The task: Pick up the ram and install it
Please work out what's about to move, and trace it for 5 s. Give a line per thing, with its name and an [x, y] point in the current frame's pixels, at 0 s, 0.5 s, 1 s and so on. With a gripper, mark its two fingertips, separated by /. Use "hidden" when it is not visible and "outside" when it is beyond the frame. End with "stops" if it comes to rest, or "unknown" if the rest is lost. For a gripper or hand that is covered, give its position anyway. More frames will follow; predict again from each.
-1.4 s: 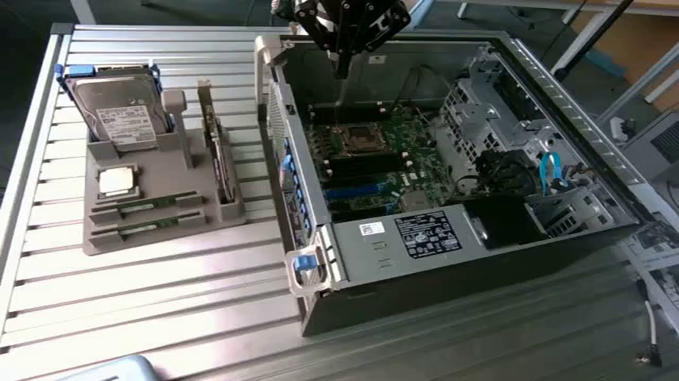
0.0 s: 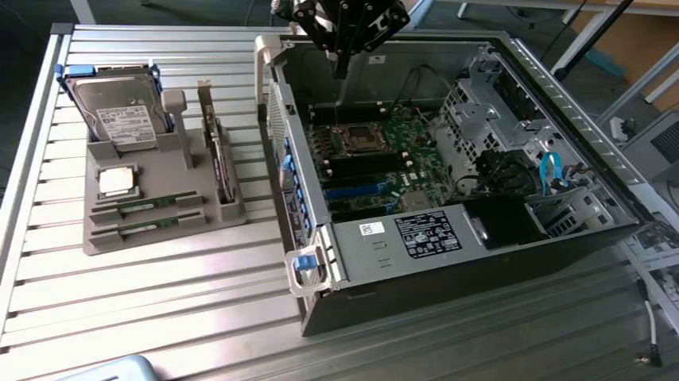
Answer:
black robot gripper: [337, 77]/[344, 77] [329, 78]/[336, 78] [321, 78]/[327, 78] [312, 78]/[319, 78] [302, 78]/[309, 78] [290, 79]/[297, 79] [276, 80]/[283, 80] [261, 80]/[268, 80] [245, 81]/[252, 81] [228, 82]/[236, 82] [211, 82]/[220, 82]

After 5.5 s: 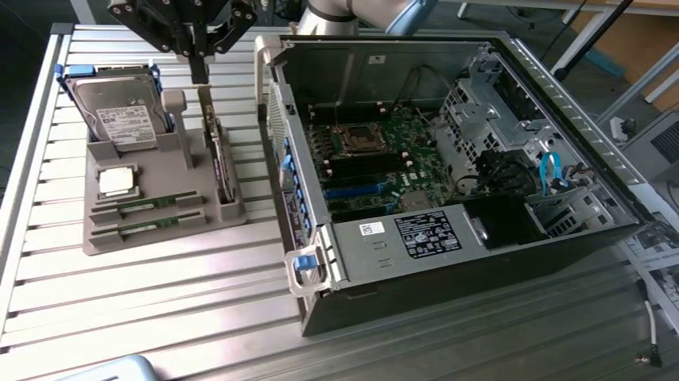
black robot gripper: [196, 83]/[205, 83] [185, 84]/[193, 84] [170, 84]/[179, 84] [155, 85]/[164, 85] [140, 85]/[148, 85] [124, 86]/[133, 85] [109, 87]/[118, 86] [105, 87]/[113, 86] [104, 87]/[112, 86] stops

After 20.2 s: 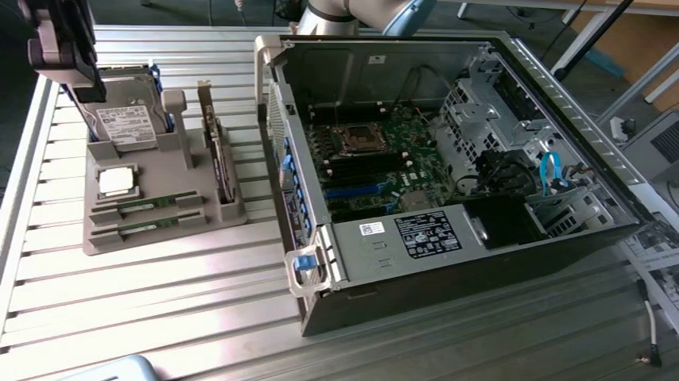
black robot gripper: [93, 102]/[95, 96] [94, 102]/[96, 97] [94, 103]/[97, 97] [95, 105]/[98, 100] [96, 107]/[98, 102] [97, 109]/[99, 104] [98, 111]/[100, 106] [100, 114]/[102, 109] [101, 117]/[103, 112] [102, 120]/[105, 114] [104, 123]/[106, 117]

